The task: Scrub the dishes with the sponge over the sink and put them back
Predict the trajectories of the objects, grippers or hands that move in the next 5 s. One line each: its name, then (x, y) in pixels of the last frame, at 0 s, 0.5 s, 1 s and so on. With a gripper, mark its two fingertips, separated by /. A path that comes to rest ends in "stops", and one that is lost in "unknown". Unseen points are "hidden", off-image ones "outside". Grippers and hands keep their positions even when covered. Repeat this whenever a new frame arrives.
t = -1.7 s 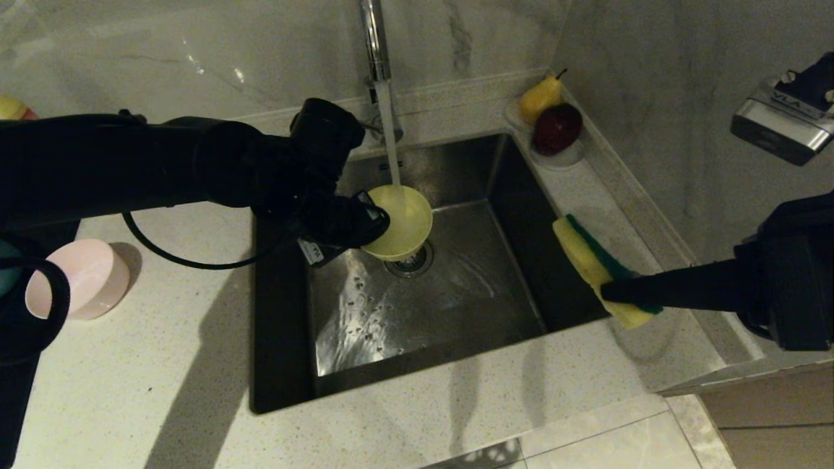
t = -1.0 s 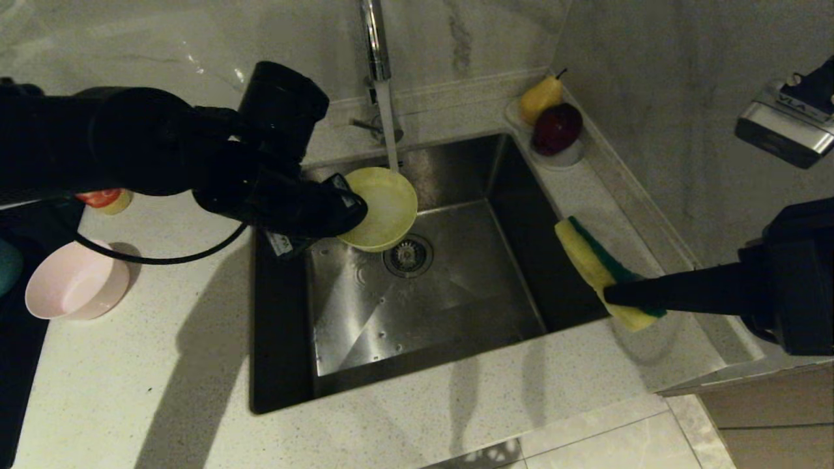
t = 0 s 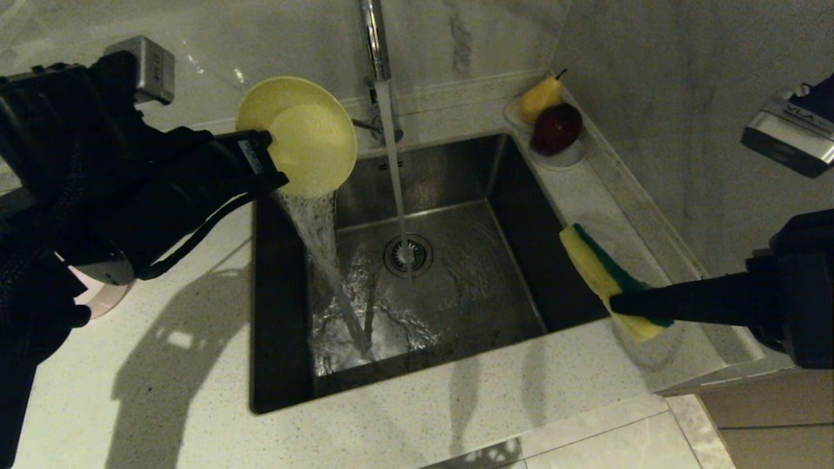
yellow bowl: (296, 137) (270, 108) (243, 79) (276, 113) (319, 157) (361, 200) (393, 220) (397, 227) (404, 241) (408, 250) (401, 238)
yellow and green sponge: (614, 281) (606, 277) (599, 272) (549, 265) (491, 258) (436, 251) (414, 239) (423, 229) (424, 216) (420, 222) (444, 238)
robot's left gripper: (262, 130)/(263, 130) (229, 70)/(230, 70) (205, 54)/(206, 54) (259, 158)/(260, 158) (280, 208)/(281, 207) (321, 185)/(322, 185) (352, 202)/(353, 202) (350, 205)/(351, 205) (360, 219)/(361, 219) (364, 226)/(365, 226) (357, 216)/(358, 216)
robot's right gripper: (611, 254)/(611, 254) (604, 251)/(604, 250) (596, 243)/(596, 243) (588, 222)/(589, 222) (498, 221)/(499, 221) (428, 219)/(429, 219) (401, 215)/(403, 215) (420, 196)/(421, 196) (413, 180)/(414, 181) (401, 178)/(403, 178) (444, 215)/(445, 215)

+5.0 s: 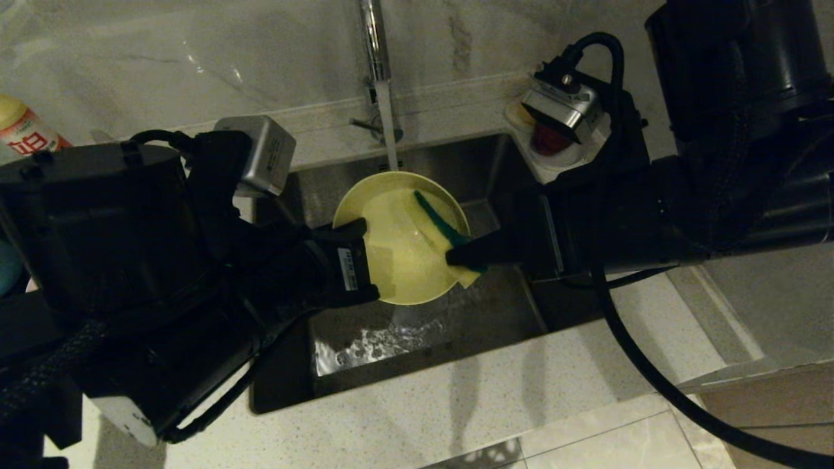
yellow bowl: (401, 238) (399, 226) (398, 225) (398, 224) (399, 232) (396, 245) (382, 244) (378, 242) (382, 239) (391, 236) (396, 242)
yellow and green sponge: (444, 238) (409, 260) (418, 252) (430, 241) (427, 228) (421, 208) (476, 183) (562, 185) (604, 195) (609, 207) (631, 172)
robot's left gripper: (357, 216)/(358, 216) (355, 208)/(356, 208) (352, 201)/(353, 201) (353, 202)/(354, 202) (353, 214)/(354, 214) (352, 223)/(353, 223) (332, 238)/(333, 238) (344, 243)/(345, 243) (348, 254)/(349, 253) (359, 247)/(360, 247) (363, 252)/(364, 251)
robot's right gripper: (444, 215)/(445, 215) (404, 237)/(405, 237) (376, 253)/(377, 253) (423, 219)/(424, 219) (430, 172)/(431, 172) (399, 161)/(400, 162) (482, 111)/(483, 112) (590, 137)/(590, 138) (604, 150)/(604, 150) (609, 171)/(609, 172) (632, 128)/(632, 129)

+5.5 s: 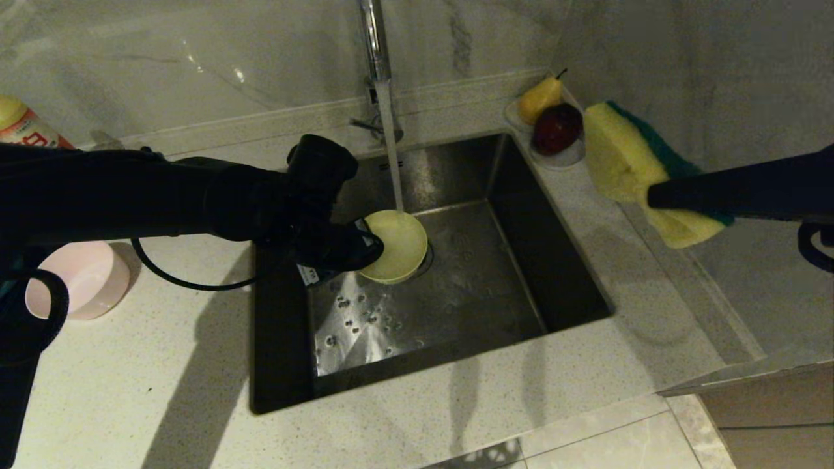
yellow bowl: (391, 248) (387, 241) (391, 238) (370, 221) (336, 176) (311, 132) (280, 92) (262, 91) (240, 150) (204, 215) (171, 253)
yellow and green sponge: (654, 175) (664, 187) (667, 195) (666, 206) (665, 211) (653, 230) (636, 246) (630, 246) (631, 246) (630, 248) (625, 254)
robot's left gripper: (357, 258)/(358, 257) (352, 252)/(353, 251) (358, 246)/(359, 246) (342, 239)/(343, 239) (298, 175)/(299, 175) (274, 115)/(275, 115) (238, 68)/(239, 68) (222, 53)/(223, 53) (217, 142)/(218, 142) (135, 238)/(136, 238) (75, 297)/(76, 296)
robot's right gripper: (660, 129)/(660, 130) (667, 141)/(667, 142) (672, 155)/(672, 156) (673, 162)/(672, 163) (672, 157)/(671, 158) (654, 196)/(654, 196) (636, 201)/(636, 201) (623, 218)/(623, 218) (633, 203)/(634, 203) (622, 219)/(623, 219) (618, 226)/(618, 226)

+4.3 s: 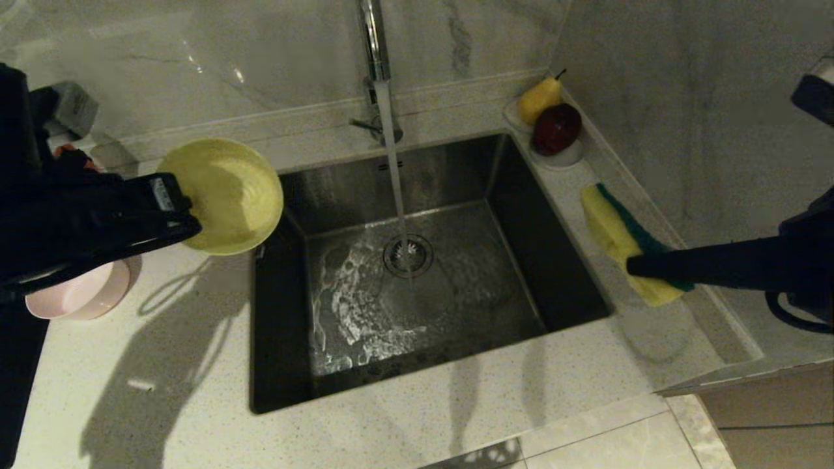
yellow bowl: (219, 197) (186, 235) (153, 273) (123, 309) (125, 315) (128, 322) stops
yellow and green sponge: (632, 245) (628, 251) (623, 257) (619, 263) (626, 268) (632, 272) (637, 277) stops
robot's left gripper: (181, 195)/(182, 195) (92, 272)/(93, 271) (65, 320)/(66, 320) (85, 340)/(86, 339) (85, 358)/(103, 341) (42, 324)/(93, 275) (43, 160)/(45, 159) (93, 115)/(95, 115) outside outside outside
robot's right gripper: (630, 213)/(631, 213) (620, 221)/(620, 221) (615, 233)/(616, 233) (613, 237)/(614, 237) (619, 238)/(619, 238) (621, 249)/(622, 249) (633, 251)/(633, 251) (636, 251)/(637, 251) (632, 258)/(632, 258) (634, 258)/(634, 258) (631, 250)/(632, 250)

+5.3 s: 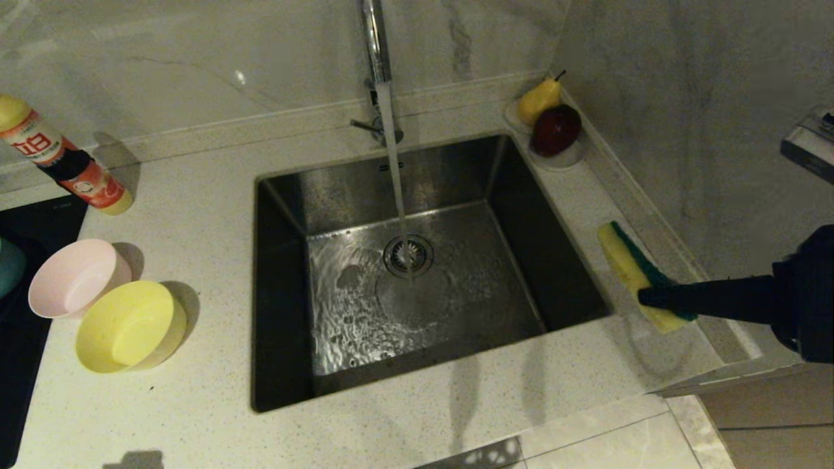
yellow and green sponge: (645, 276) (674, 285) (687, 308) (691, 333) (667, 348) (655, 322) (645, 307) (637, 298) (633, 283) stops
robot's right gripper: (639, 249)/(639, 250) (668, 260)/(669, 260) (679, 290)/(680, 290) (684, 313)/(685, 312) (657, 327)/(658, 326) (652, 301)/(653, 300) (639, 295)/(640, 294) (633, 281)/(634, 281) (624, 267)/(625, 266) (632, 260)/(633, 259) (632, 265)/(633, 265)

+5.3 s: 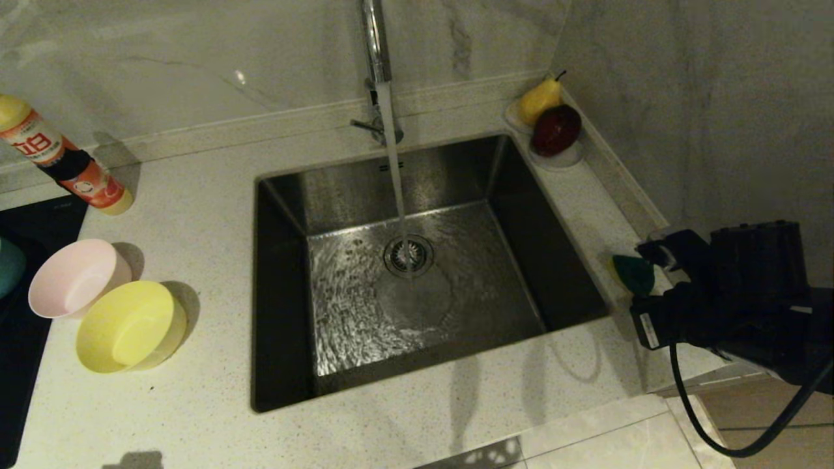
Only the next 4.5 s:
robot's right gripper: (629, 271)/(630, 270) (609, 272)/(646, 262) (592, 271)/(648, 256) (584, 272)/(647, 259) (577, 276)/(641, 265) (574, 264)/(640, 256) (581, 258)/(651, 247) (603, 234)/(643, 227) (653, 204)/(655, 204) (790, 287)/(791, 285)

